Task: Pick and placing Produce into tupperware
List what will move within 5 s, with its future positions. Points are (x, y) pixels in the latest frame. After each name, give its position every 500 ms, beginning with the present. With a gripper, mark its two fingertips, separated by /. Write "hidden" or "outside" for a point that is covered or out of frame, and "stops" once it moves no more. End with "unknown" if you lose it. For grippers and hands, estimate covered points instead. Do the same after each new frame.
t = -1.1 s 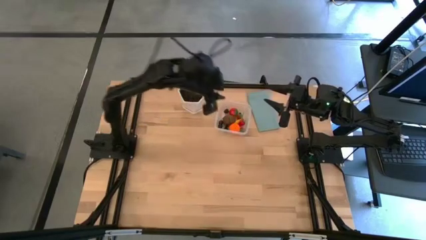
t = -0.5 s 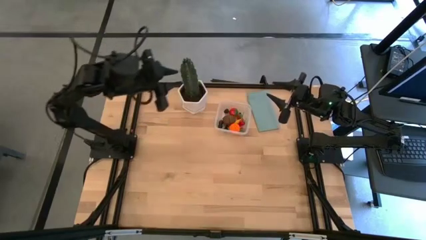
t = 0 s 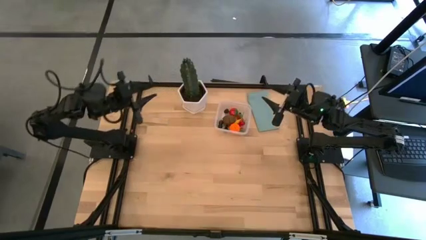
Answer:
robot's left gripper: (153, 86)/(156, 93) (140, 94)/(145, 100) (143, 95)/(147, 99) (152, 101)/(155, 104) (158, 105)/(160, 108) stops
robot's right gripper: (263, 97)/(269, 86) (264, 99)/(270, 90) (273, 96)/(280, 89) (273, 101)/(280, 94) (273, 101)/(280, 94) (272, 102)/(278, 96) (274, 102)/(280, 95) (276, 103)/(282, 97) stops

